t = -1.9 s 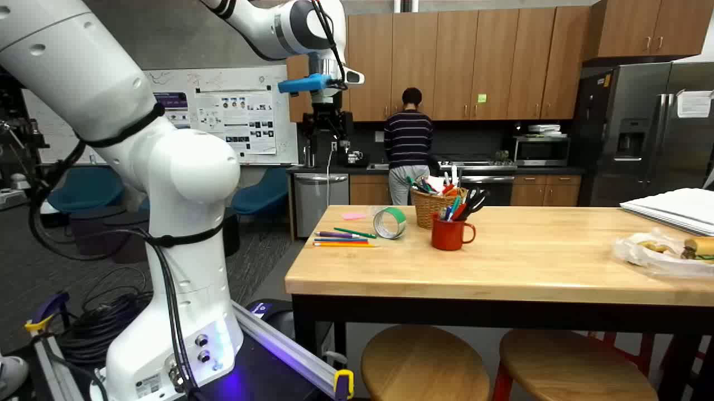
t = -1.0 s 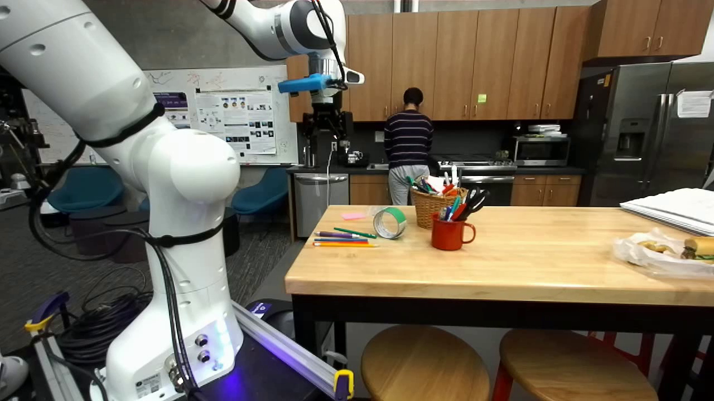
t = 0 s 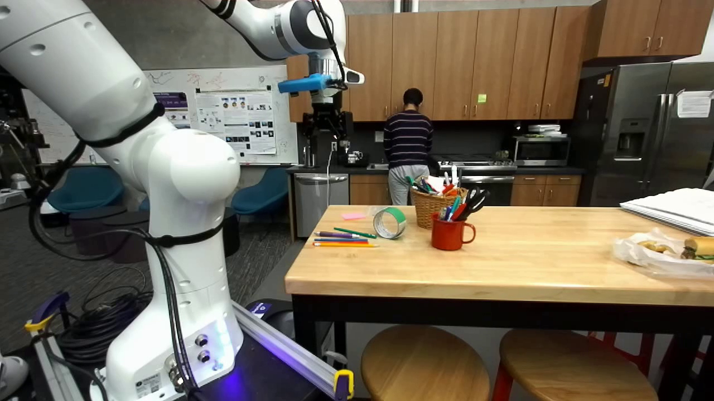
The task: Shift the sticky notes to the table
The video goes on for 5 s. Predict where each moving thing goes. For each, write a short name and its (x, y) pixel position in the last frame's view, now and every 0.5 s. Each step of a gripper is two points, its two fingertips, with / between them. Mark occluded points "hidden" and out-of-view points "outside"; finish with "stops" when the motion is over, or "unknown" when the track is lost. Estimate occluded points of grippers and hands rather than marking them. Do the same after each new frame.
gripper: (340, 158)/(315, 156) (342, 159)/(317, 157) (363, 159)/(337, 161) (383, 155)/(357, 159) (386, 155)/(359, 159) (386, 155)/(359, 159) (386, 155)/(360, 159) (387, 153)/(365, 157) (397, 149)/(381, 156) (403, 152)/(391, 159) (407, 160)/(397, 165)

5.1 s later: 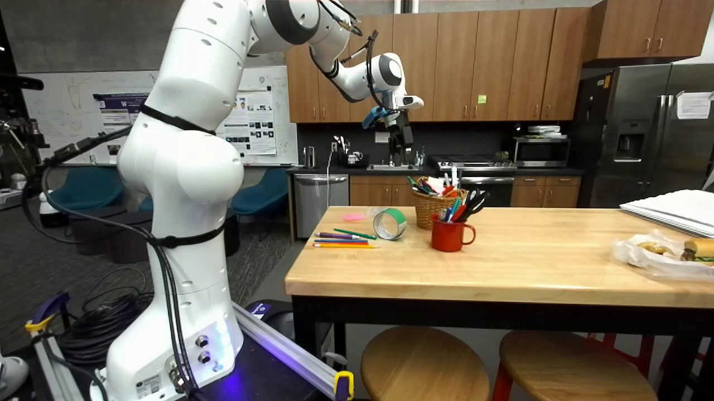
gripper: (408, 161)/(398, 165) (416, 167)/(409, 170) (419, 168)/(414, 169) (419, 168)/(414, 169) (420, 171)/(415, 172) (428, 174)/(423, 174) (434, 175)/(430, 175) (441, 173)/(437, 175) stops

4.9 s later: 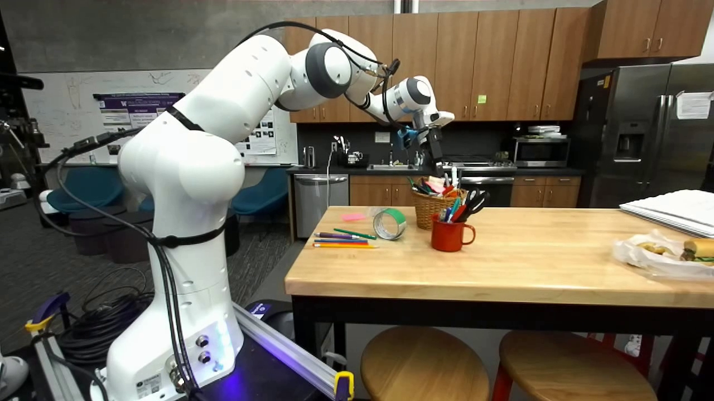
pale yellow sticky notes: (436, 185) (436, 185) (438, 186) (438, 186) (438, 187) (438, 185) (438, 176) (436, 164) (422, 161) (405, 172) (396, 185)
gripper: (441, 174)/(438, 180) (439, 176)/(436, 181) (436, 180)/(435, 182) (435, 179)/(433, 182) (433, 181)/(432, 182) (432, 180)/(431, 181) (434, 170)/(434, 171) (433, 155)/(432, 156) (418, 150)/(417, 150) (405, 164)/(404, 165) (399, 178)/(397, 178)

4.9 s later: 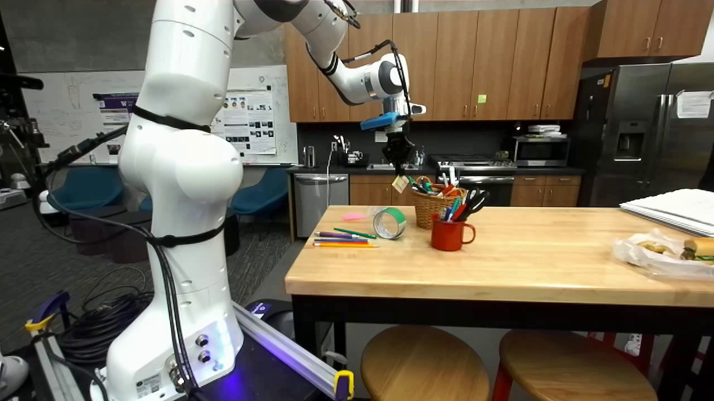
pale yellow sticky notes: (400, 184) (385, 189) (366, 194) (352, 196) (341, 196) (325, 197) (310, 197) (304, 195) (304, 195) (309, 196) (320, 196)
gripper: (401, 176)/(399, 176) (387, 182)/(384, 182) (367, 187)/(364, 187) (355, 189)/(353, 189) (346, 189)/(343, 189) (329, 192)/(327, 191) (314, 192)/(311, 191) (309, 191)/(306, 189) (308, 190)/(306, 188) (313, 193)/(311, 191) (322, 190)/(320, 189)

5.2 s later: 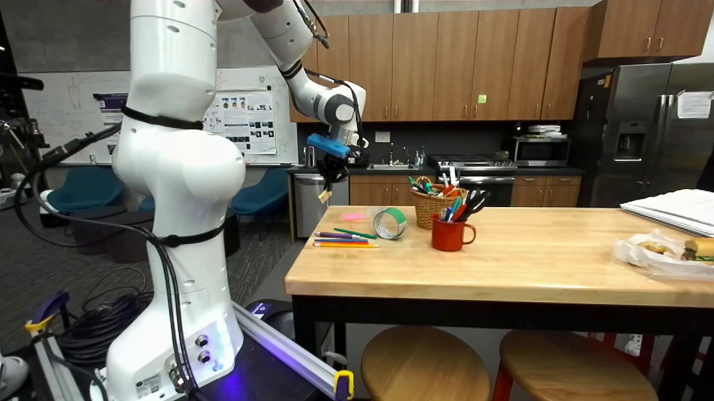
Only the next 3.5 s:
pale yellow sticky notes: (325, 196) (342, 199) (349, 203) (353, 208) (356, 212) (359, 217) stops
gripper: (328, 191)/(326, 190) (345, 194)/(343, 193) (352, 199)/(350, 198) (358, 203)/(353, 201) (366, 203)/(352, 197) (379, 195)/(357, 191) (384, 186)/(361, 185) (390, 183)/(365, 184)

